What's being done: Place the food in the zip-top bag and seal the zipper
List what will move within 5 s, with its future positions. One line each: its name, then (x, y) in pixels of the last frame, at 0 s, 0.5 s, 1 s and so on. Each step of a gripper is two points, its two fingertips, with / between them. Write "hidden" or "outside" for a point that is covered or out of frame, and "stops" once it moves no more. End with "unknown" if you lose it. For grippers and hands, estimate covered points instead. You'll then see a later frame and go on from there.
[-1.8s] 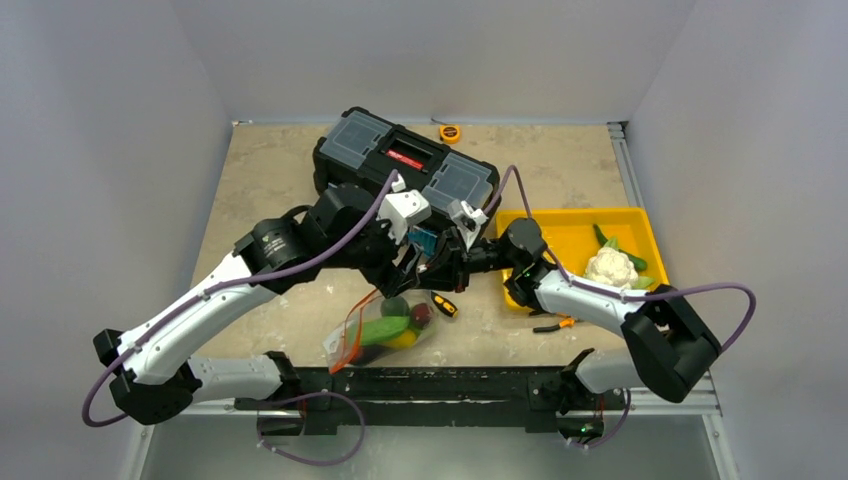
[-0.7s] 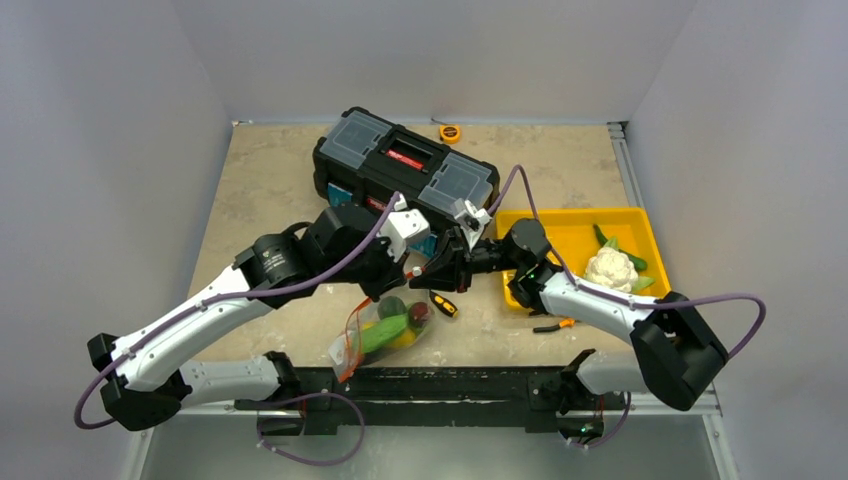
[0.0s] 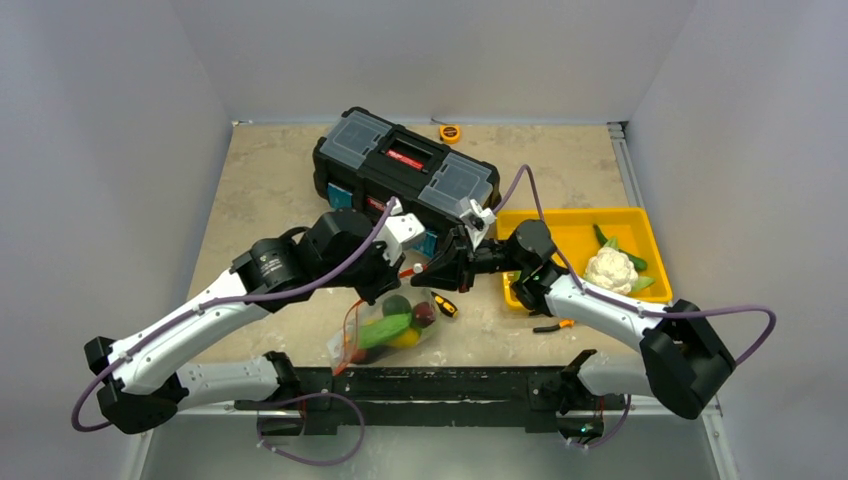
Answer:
robot's left gripper: (398, 281)/(400, 283) (388, 285)/(388, 287) (384, 285)/(385, 287) (388, 287)/(389, 288) stops
robot's right gripper: (411, 281)/(411, 279) (411, 290)/(413, 261) (416, 289)/(417, 261) (401, 278)/(400, 259) (406, 282)/(405, 271) (397, 280)/(396, 277) (391, 282)/(391, 279) (380, 291)/(379, 287) (404, 294)/(401, 276) (403, 292)/(401, 282) (400, 285)/(399, 283)

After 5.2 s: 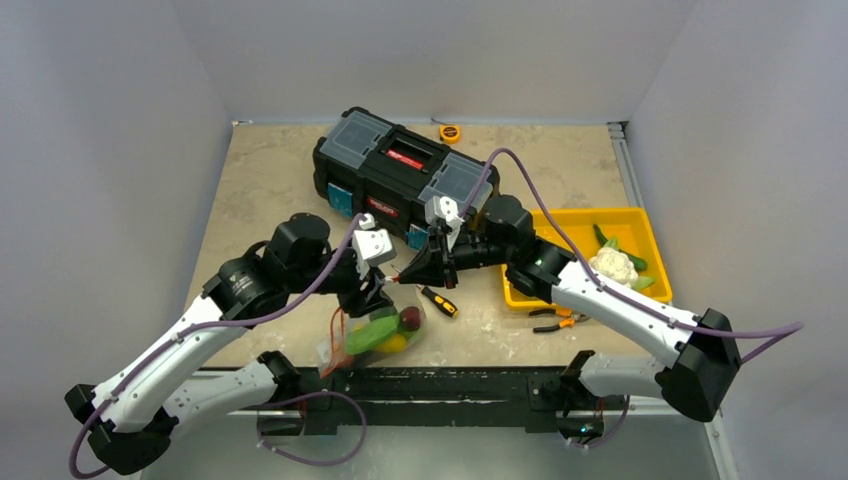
clear zip-top bag of toy food: (371, 333) (372, 331) (373, 330) (374, 329) (383, 316) (395, 300) (395, 299) (389, 301) (356, 306) (316, 292) (304, 292)
robot's left gripper: (386, 279)/(393, 300) (380, 264)/(396, 289) (392, 265)/(400, 278) (395, 273)/(397, 275) (386, 274)/(389, 277) (358, 292)/(360, 295) (339, 306)/(341, 309) (306, 296)/(325, 315) (276, 295)/(299, 315) (261, 298)/(284, 318) (259, 302)/(282, 321)
robot's right gripper: (398, 279)/(398, 277) (398, 275)/(398, 273) (401, 276)/(401, 274) (402, 274)/(402, 272) (415, 258)/(416, 257) (437, 240)/(439, 239) (443, 238)/(445, 237) (420, 250)/(422, 249) (341, 248)/(342, 247) (302, 226)/(304, 225) (298, 232)/(300, 232)

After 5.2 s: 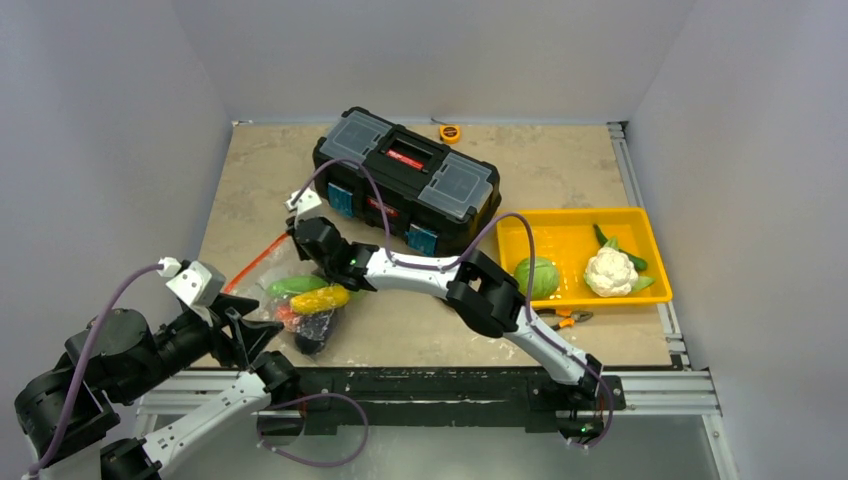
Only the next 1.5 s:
robot's left gripper: (260, 302)/(283, 321) (263, 294)/(287, 312) (263, 265)/(293, 279) (217, 222)/(261, 234)
robot's right gripper: (294, 235)/(300, 232) (308, 242)/(328, 225) (448, 236)/(485, 215) (541, 219)/(587, 201)

